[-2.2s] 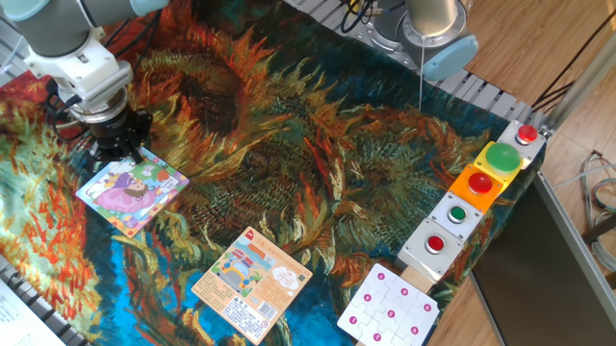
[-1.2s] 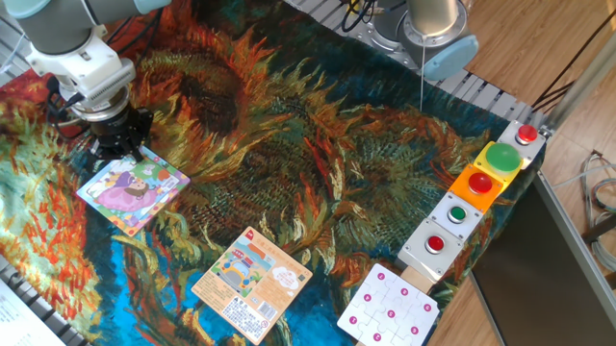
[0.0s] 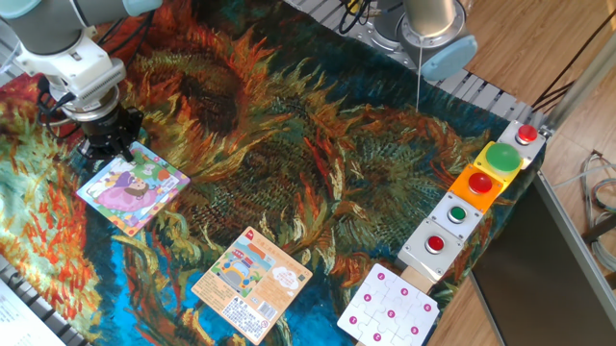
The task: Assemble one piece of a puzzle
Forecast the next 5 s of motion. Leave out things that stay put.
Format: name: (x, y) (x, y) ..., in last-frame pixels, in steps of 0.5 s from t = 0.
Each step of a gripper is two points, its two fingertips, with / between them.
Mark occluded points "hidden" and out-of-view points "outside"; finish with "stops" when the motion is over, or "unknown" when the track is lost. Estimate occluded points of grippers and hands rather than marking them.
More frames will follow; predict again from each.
gripper: (129, 158)/(128, 159) (129, 158)/(129, 159) (131, 159)/(130, 159) (132, 159)/(131, 159) (133, 160)/(133, 161) (135, 163)/(134, 163) (129, 154)/(128, 154) (115, 149)/(115, 150) (109, 149)/(108, 149) (129, 167)/(128, 168) (133, 175)/(132, 176)

